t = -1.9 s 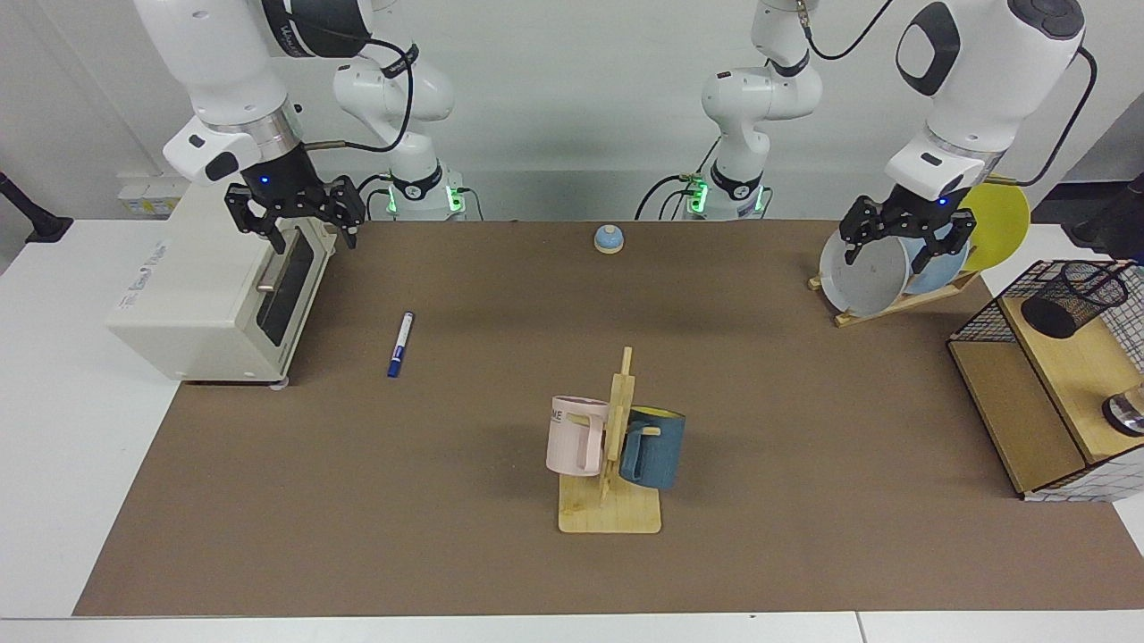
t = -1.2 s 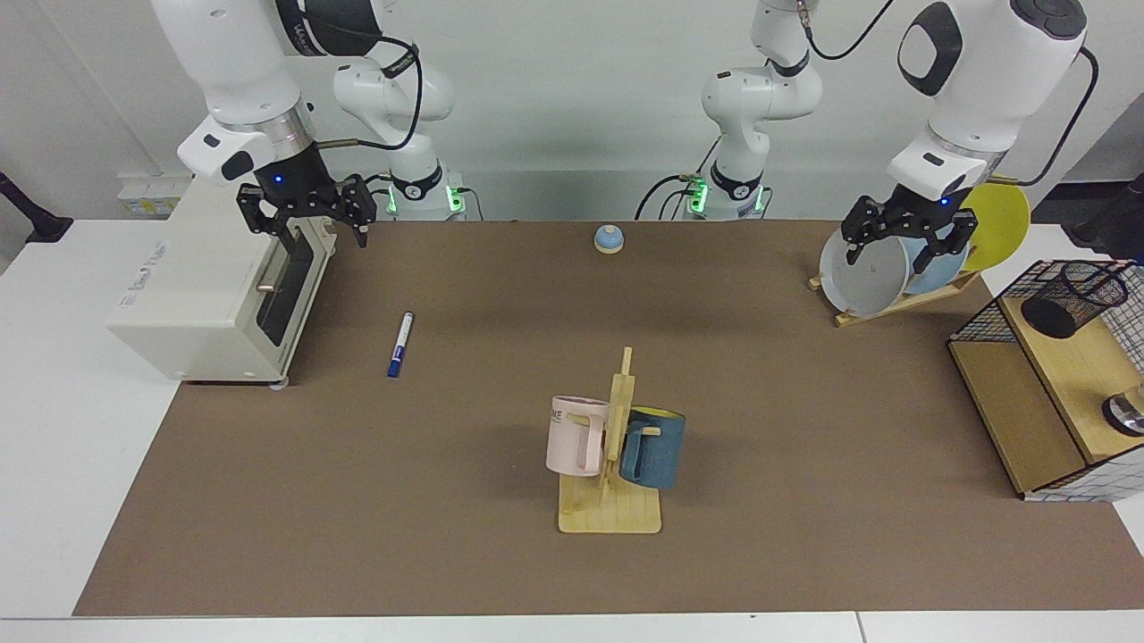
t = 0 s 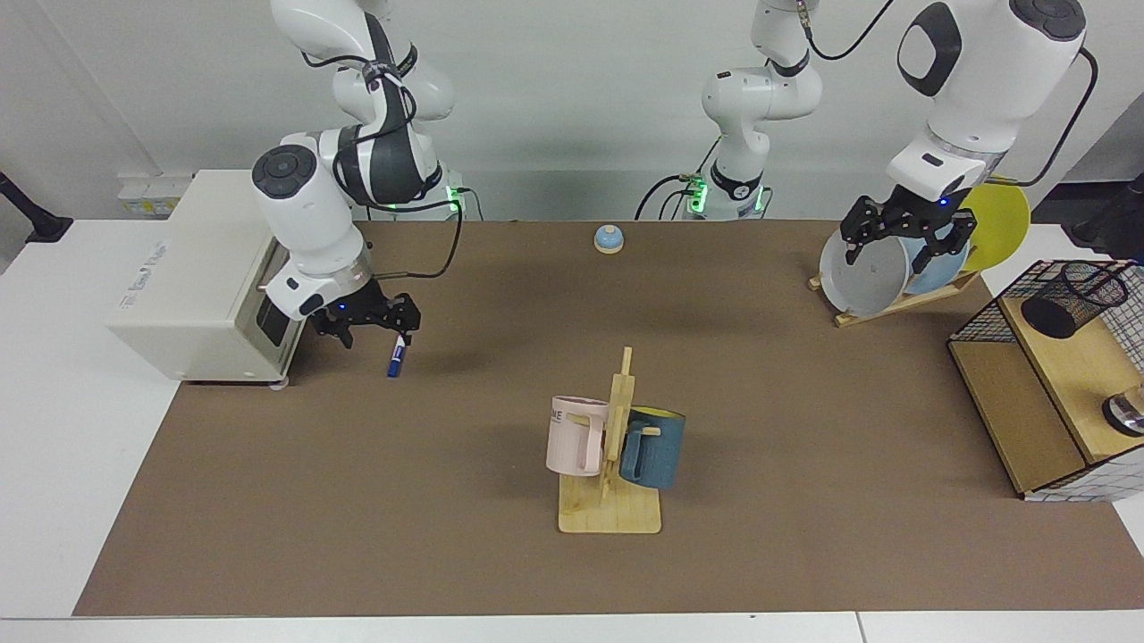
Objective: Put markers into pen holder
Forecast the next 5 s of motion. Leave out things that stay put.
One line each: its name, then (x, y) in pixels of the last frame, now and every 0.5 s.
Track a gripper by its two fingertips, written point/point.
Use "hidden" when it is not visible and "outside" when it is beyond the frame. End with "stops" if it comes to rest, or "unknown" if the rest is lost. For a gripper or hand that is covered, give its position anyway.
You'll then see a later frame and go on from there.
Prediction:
white marker with blue cap: (400, 345) (400, 345) (400, 345) (402, 345) (415, 337) (451, 316) (509, 286) (579, 255) (623, 252) (649, 248) (656, 245)
robot's left gripper: (851, 262)/(914, 270) (849, 261)/(911, 269) (845, 261)/(908, 269) (843, 261)/(905, 270) (839, 261)/(901, 270) (833, 255)/(895, 277) (827, 250)/(882, 284) (792, 243)/(826, 286) (746, 234)/(765, 278) (690, 226)/(706, 269) (674, 233)/(689, 272)
robot's right gripper: (352, 344)/(407, 341) (368, 363)/(417, 361) (375, 372)/(420, 372) (390, 374)/(402, 374) (401, 371)/(409, 372) (432, 350)/(440, 351) (478, 324)/(485, 327) (547, 282)/(553, 286) (578, 277)/(582, 283) (604, 270)/(606, 276) (614, 264)/(616, 270)

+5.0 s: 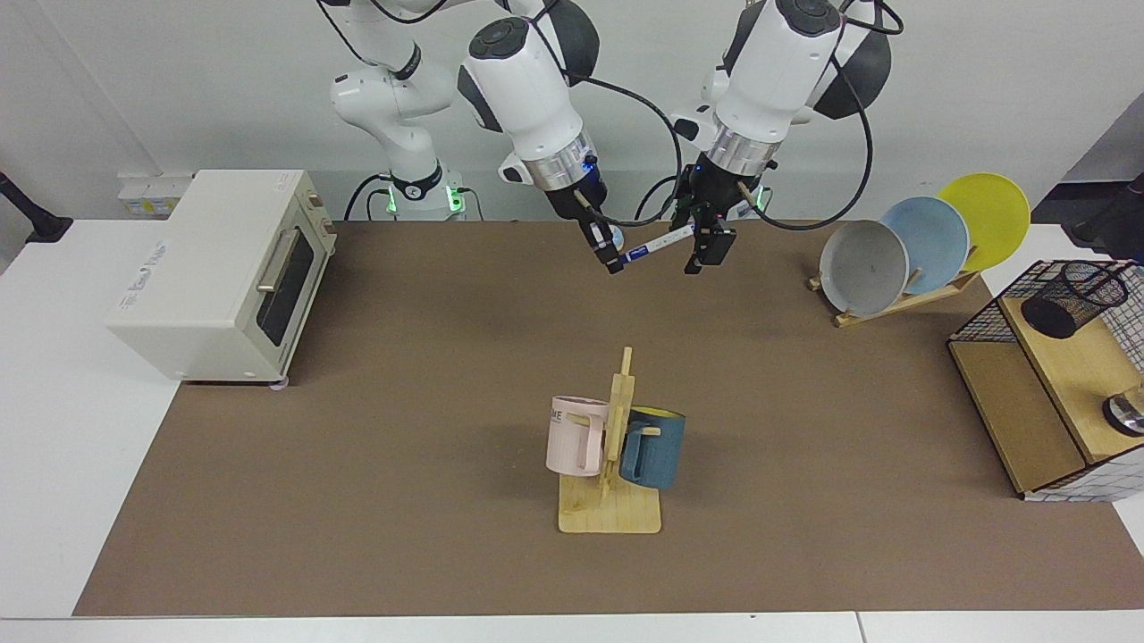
white marker with blue cap: (656, 245) (654, 250) (651, 258) (652, 259) (650, 263) (654, 265) (683, 272) (792, 276) (905, 277) (1025, 274) (1113, 280)
robot's left gripper: (674, 233)/(689, 272) (674, 240)/(687, 272) (673, 247)/(682, 266) (677, 252)/(680, 259) (681, 253)/(685, 261) (685, 255)/(689, 263) (715, 260)/(719, 267) (826, 263)/(832, 270) (940, 251)/(945, 259) (1078, 248)/(1084, 255) outside
robot's right gripper: (614, 264)/(616, 270) (609, 270)/(612, 276) (609, 272)/(611, 278) (611, 272)/(614, 279) (553, 268)/(580, 298) (423, 293)/(470, 311) (325, 299)/(385, 304) (314, 252)/(378, 256) (330, 240)/(394, 243) (315, 241)/(379, 245) (307, 243)/(368, 247)

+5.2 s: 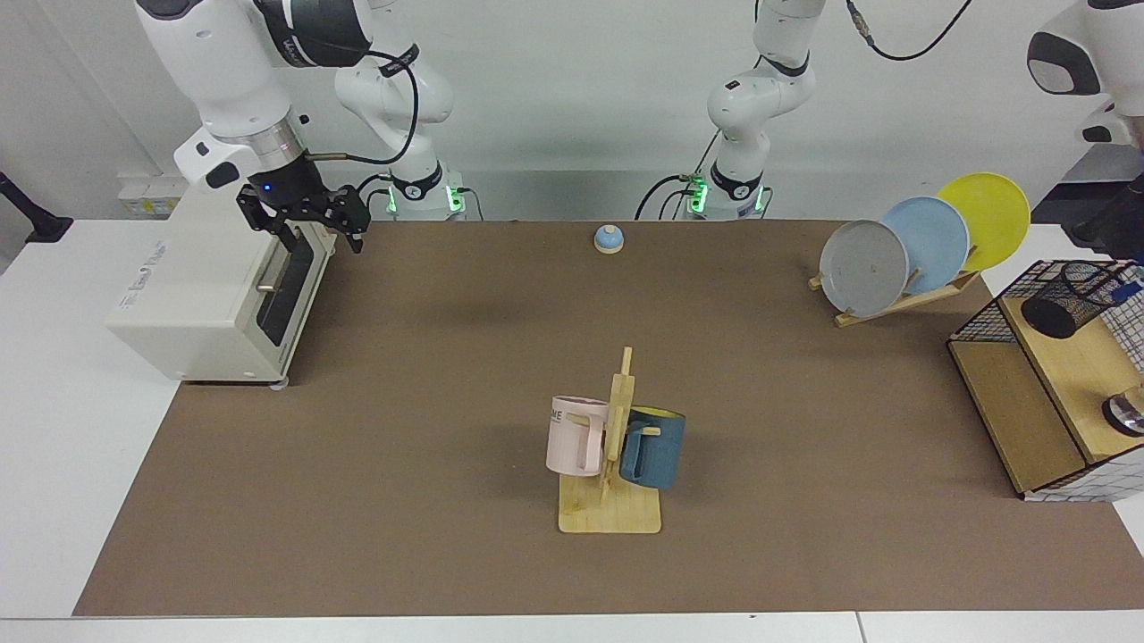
white marker with blue cap: (1139, 284) hidden (1141, 283) (1135, 285) (1123, 289) (1103, 300) (1097, 300) stops
robot's left gripper: outside outside outside outside outside outside outside (1020, 248)/(1085, 279) (903, 252)/(976, 268) (876, 253)/(943, 259) (868, 252)/(934, 256)

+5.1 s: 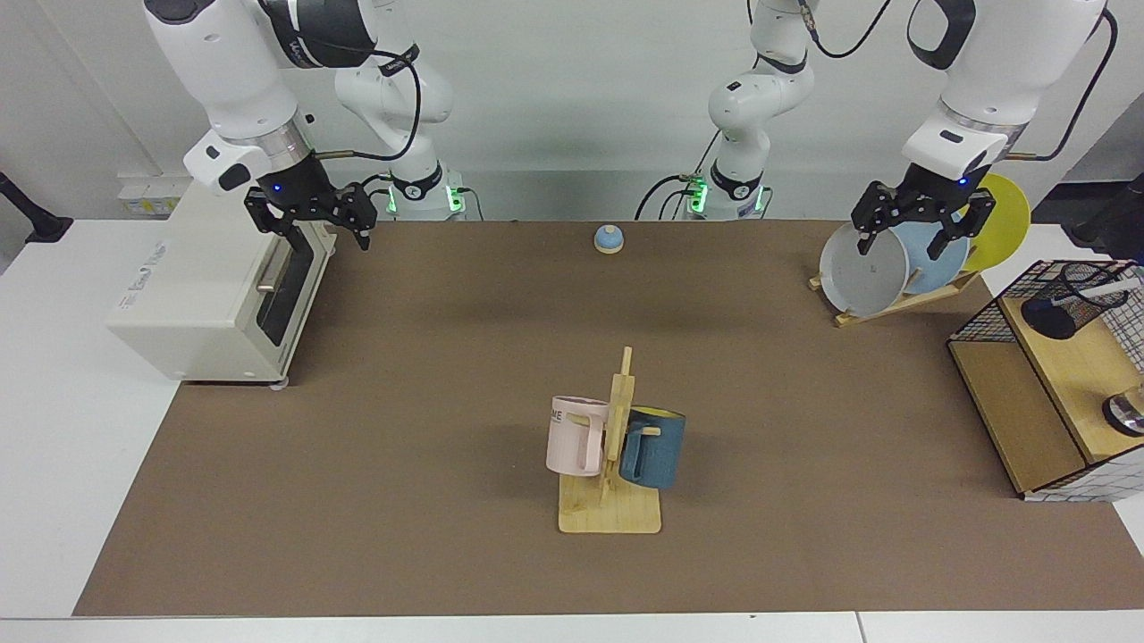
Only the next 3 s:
robot's left gripper: (865, 252)/(930, 256) (829, 249)/(894, 254) (829, 242)/(895, 247) (852, 242)/(917, 245) (842, 235)/(904, 238) (837, 234)/(898, 238) (846, 230)/(909, 237)
robot's right gripper: (304, 249)/(365, 246) (304, 249)/(365, 246) (304, 249)/(365, 246) (304, 249)/(365, 246) (304, 249)/(365, 246) (304, 249)/(365, 246) (277, 246)/(342, 248)

